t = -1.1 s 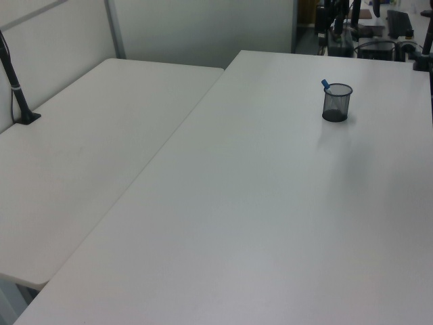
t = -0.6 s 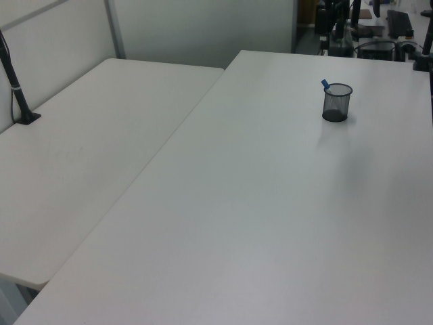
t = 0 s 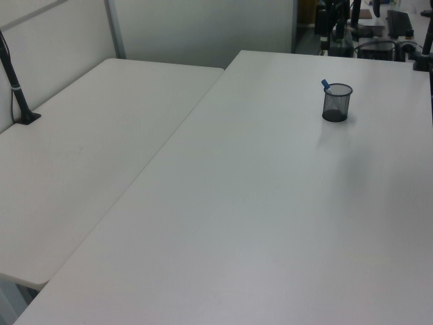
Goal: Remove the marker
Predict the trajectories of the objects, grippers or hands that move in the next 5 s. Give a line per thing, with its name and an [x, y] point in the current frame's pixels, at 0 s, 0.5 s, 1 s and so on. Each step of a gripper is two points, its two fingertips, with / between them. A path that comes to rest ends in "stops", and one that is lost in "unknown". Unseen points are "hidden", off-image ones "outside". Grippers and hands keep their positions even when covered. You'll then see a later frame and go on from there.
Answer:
blue and white marker: [333, 97] [333, 97] [333, 97] [333, 97] [333, 97] [333, 97] [333, 97] [333, 97] [333, 98] [333, 98] [332, 88]
gripper: [339, 39]/[325, 50] [338, 39]/[325, 50] [338, 39]/[327, 50] [338, 39]/[326, 50] [341, 48]/[330, 59] [342, 58]/[332, 68] [333, 73]/[325, 81] [327, 81]/[322, 86] [325, 84]/[322, 88] [324, 84]/[322, 87] [323, 77]/[321, 79]

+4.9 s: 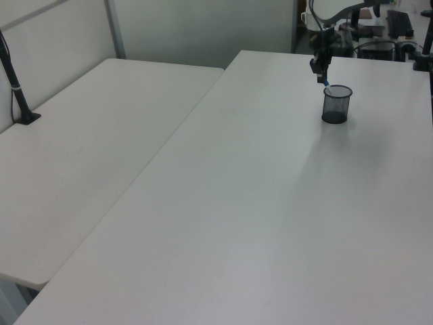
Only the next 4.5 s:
blue and white marker: [332, 95] [331, 72] [331, 56] [330, 84] [332, 133] [329, 160] [323, 165] [322, 164] stops
gripper: [324, 81]/[322, 83] [323, 55]/[321, 57] [325, 35]/[323, 37] [318, 66]/[317, 68] [315, 119]/[314, 122] [308, 149]/[307, 153] [296, 149]/[291, 159] [291, 117]/[279, 133] [315, 60]/[302, 74] [323, 52]/[309, 65]

